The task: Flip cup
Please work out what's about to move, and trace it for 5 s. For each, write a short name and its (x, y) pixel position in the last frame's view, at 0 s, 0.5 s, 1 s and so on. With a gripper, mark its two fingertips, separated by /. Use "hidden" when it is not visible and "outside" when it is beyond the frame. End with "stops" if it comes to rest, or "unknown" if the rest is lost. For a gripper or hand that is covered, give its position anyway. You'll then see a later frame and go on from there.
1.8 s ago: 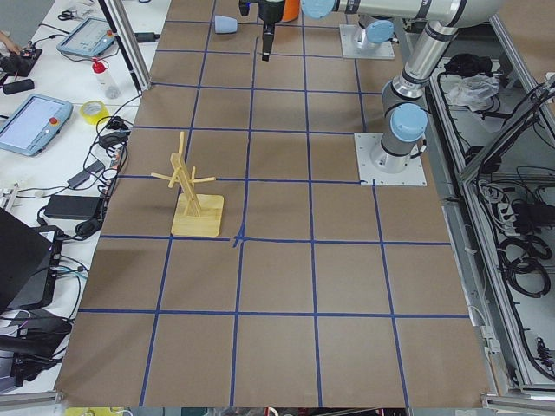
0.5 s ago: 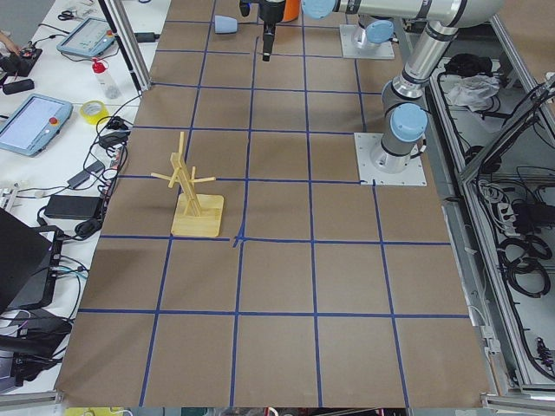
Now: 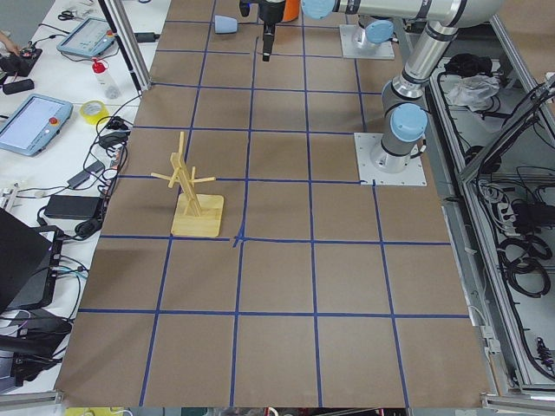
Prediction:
light blue cup: (225, 25) (225, 25) (225, 25) (225, 25) (225, 25) (225, 25) (223, 26) (220, 29) (216, 31) (219, 43) (228, 64)
robot's right gripper: outside outside outside (231, 15)/(232, 4) (229, 27)/(230, 16) (228, 32)/(228, 21) (225, 34)/(226, 24) (223, 30)/(223, 21) (216, 32)/(214, 22) (222, 56)/(213, 46) (233, 76)/(217, 69)

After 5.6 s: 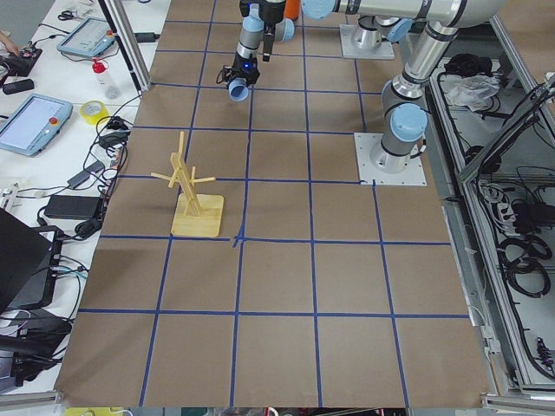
light blue cup: (238, 90) (242, 95) (245, 99) (247, 103) (246, 104) hidden hidden hidden hidden hidden (211, 92)
robot's left gripper: (266, 62)/(266, 46) (266, 63)/(267, 47) (260, 73)/(259, 55) (246, 94)/(243, 69) (238, 115)/(235, 89) (238, 120)/(236, 96) (237, 115)/(236, 93) (244, 104)/(244, 83) (247, 97)/(248, 82) (242, 86)/(242, 85) (221, 78)/(221, 77)
robot's right gripper: (245, 91)/(228, 89) (252, 98)/(236, 97) (254, 101)/(238, 100) (254, 103)/(238, 102) (252, 100)/(233, 97) (249, 83)/(229, 76) (244, 46)/(228, 32) (249, 11)/outside (254, 3)/outside outside outside

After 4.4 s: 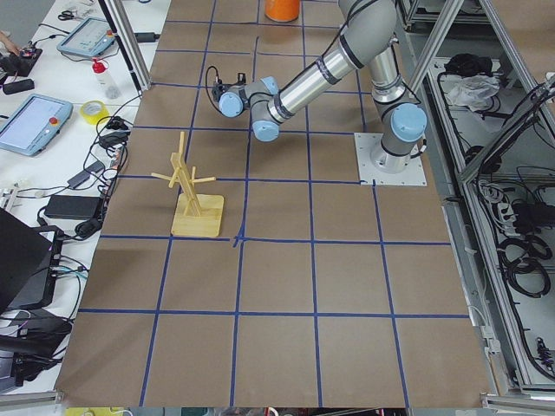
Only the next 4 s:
light blue cup: hidden hidden (209, 103) (203, 133) (204, 137) stops
robot's left gripper: (244, 89)/(245, 84) (227, 78)/(227, 77) (205, 97)/(205, 96) (206, 124)/(206, 123) (211, 131)/(212, 128) (216, 120)/(222, 106) (233, 84)/(240, 68) (241, 74)/(247, 59) (242, 73)/(248, 57)

